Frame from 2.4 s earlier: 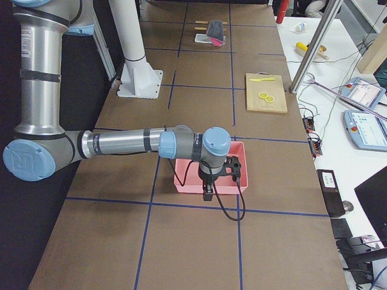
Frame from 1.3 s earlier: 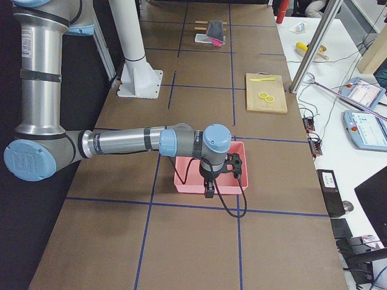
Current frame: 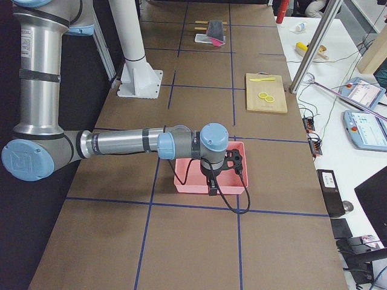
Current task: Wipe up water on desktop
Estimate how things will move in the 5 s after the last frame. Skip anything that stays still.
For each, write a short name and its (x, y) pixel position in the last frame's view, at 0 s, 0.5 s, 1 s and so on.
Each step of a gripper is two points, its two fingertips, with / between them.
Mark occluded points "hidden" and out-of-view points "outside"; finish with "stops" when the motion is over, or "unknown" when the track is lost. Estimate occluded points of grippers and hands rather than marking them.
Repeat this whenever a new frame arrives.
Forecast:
grey and pink cloth: (215, 33) (215, 33) (215, 33) (215, 33) (215, 33) (215, 33) (215, 33) (216, 38) (216, 42) (216, 49) (217, 55)
robot's left gripper: outside/(205, 4) outside/(207, 4) (214, 4)/(213, 8) (214, 17)/(214, 21) (214, 22)/(213, 27) (214, 25)/(214, 27) (214, 26)/(214, 26) (215, 23)/(215, 23) (217, 28)/(217, 28) (213, 41)/(213, 41) (215, 47)/(215, 47)
robot's right gripper: (208, 172)/(211, 192) (208, 168)/(213, 188) (209, 165)/(214, 184) (209, 164)/(214, 183) (208, 165)/(213, 184) (208, 165)/(213, 184) (208, 165)/(213, 184) (212, 156)/(218, 174) (220, 124)/(226, 140) (224, 93)/(229, 108) (218, 71)/(224, 84)

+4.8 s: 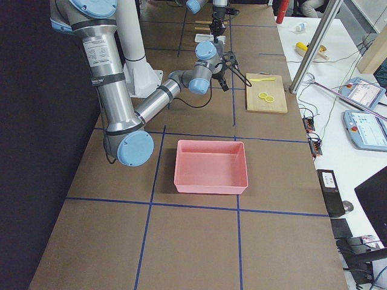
grey and pink cloth: (217, 54) (216, 57) (214, 60) (213, 63) (213, 67) (213, 72) (206, 84) (196, 101) (197, 110) (200, 119) (201, 118)
robot's left gripper: (214, 45)/(214, 45) (216, 52)/(217, 52) (214, 54)/(214, 55) (212, 56)/(212, 56) (210, 58)/(210, 58) (209, 57)/(213, 58) (213, 46)/(223, 47) (217, 38)/(226, 39) (218, 36)/(226, 38) (219, 36)/(227, 38) (221, 32)/(228, 34)
robot's right gripper: (221, 77)/(227, 91) (213, 64)/(220, 77) (208, 61)/(216, 72) (208, 62)/(215, 72) (212, 67)/(213, 69) (213, 72)/(213, 72) (209, 86)/(209, 87) (194, 97)/(194, 97) (196, 100)/(196, 101) (202, 119)/(202, 119) (202, 119)/(202, 119)

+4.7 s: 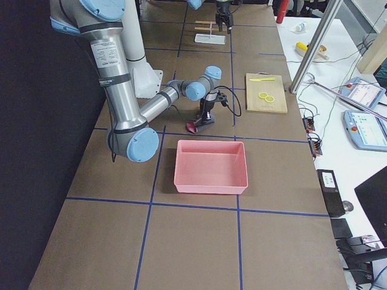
grey and pink cloth: (201, 123) (201, 115) (201, 107) (201, 110) (203, 114) (207, 119) (210, 125) (210, 147) (209, 168) (209, 173) (210, 173)
robot's left gripper: (220, 35)/(227, 37) (222, 30)/(229, 33) (222, 30)/(228, 32) (221, 30)/(228, 32) (221, 30)/(228, 32) (221, 30)/(228, 32) (221, 30)/(227, 33) (220, 30)/(227, 33) (220, 29)/(226, 32) (220, 29)/(226, 32) (216, 23)/(218, 28)
robot's right gripper: (202, 123)/(203, 124) (200, 111)/(201, 111) (197, 94)/(197, 94) (198, 103)/(198, 104) (199, 121)/(199, 122) (204, 115)/(204, 115) (208, 123)/(208, 124) (200, 152)/(200, 152) (208, 160)/(208, 162) (209, 154)/(211, 164) (217, 146)/(221, 163)

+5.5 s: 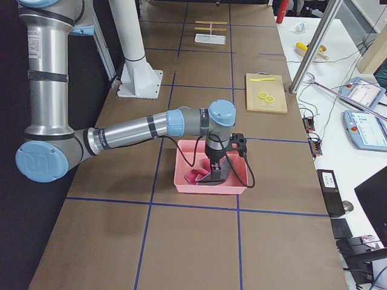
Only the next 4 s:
robot's left gripper: (217, 7)/(216, 12) outside/(213, 2) outside/(207, 3) outside/(207, 3) (207, 2)/(207, 5) (209, 2)/(209, 6) stops
robot's right gripper: (211, 158)/(214, 177) (203, 167)/(206, 186) (201, 168)/(205, 187) (202, 167)/(206, 186) (203, 165)/(206, 184) (201, 166)/(204, 185) (197, 166)/(200, 186) stops

